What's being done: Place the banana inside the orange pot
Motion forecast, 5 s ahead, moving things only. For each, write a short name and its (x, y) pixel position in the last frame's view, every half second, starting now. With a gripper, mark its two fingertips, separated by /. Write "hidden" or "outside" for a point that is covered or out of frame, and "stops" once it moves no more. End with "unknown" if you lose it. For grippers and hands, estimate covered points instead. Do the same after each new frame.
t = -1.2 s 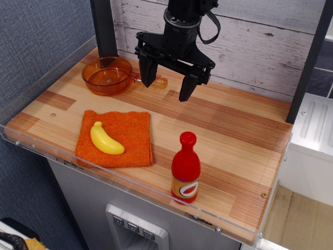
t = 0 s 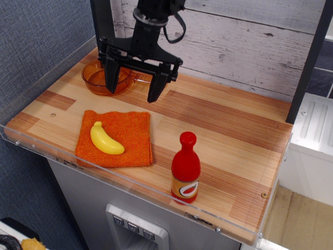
yellow toy banana: (106, 140) (106, 140) (106, 140) (106, 140) (106, 141) (108, 142) (108, 142) (108, 142) (108, 142) (107, 141) (106, 130)
black robot gripper: (112, 93)/(151, 102) (97, 113)/(137, 113) (84, 135)/(124, 126) (88, 131)/(124, 121) (90, 134)/(124, 122) (91, 146)/(127, 131) (95, 147)/(130, 132) (98, 149)/(127, 136) (100, 156)/(126, 142) (102, 157)/(123, 144) (101, 142)/(118, 132)

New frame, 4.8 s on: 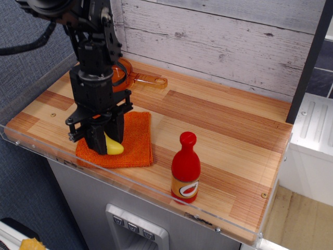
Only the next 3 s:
yellow toy banana: (106, 141) (105, 112) (111, 74) (106, 68) (102, 66) (102, 73) (95, 73)
black robot gripper: (102, 154)/(119, 144) (100, 123)/(117, 113) (108, 86)/(122, 77) (103, 78)/(116, 70) (100, 76)/(111, 68) (98, 77)/(111, 69) (95, 79)/(114, 66)

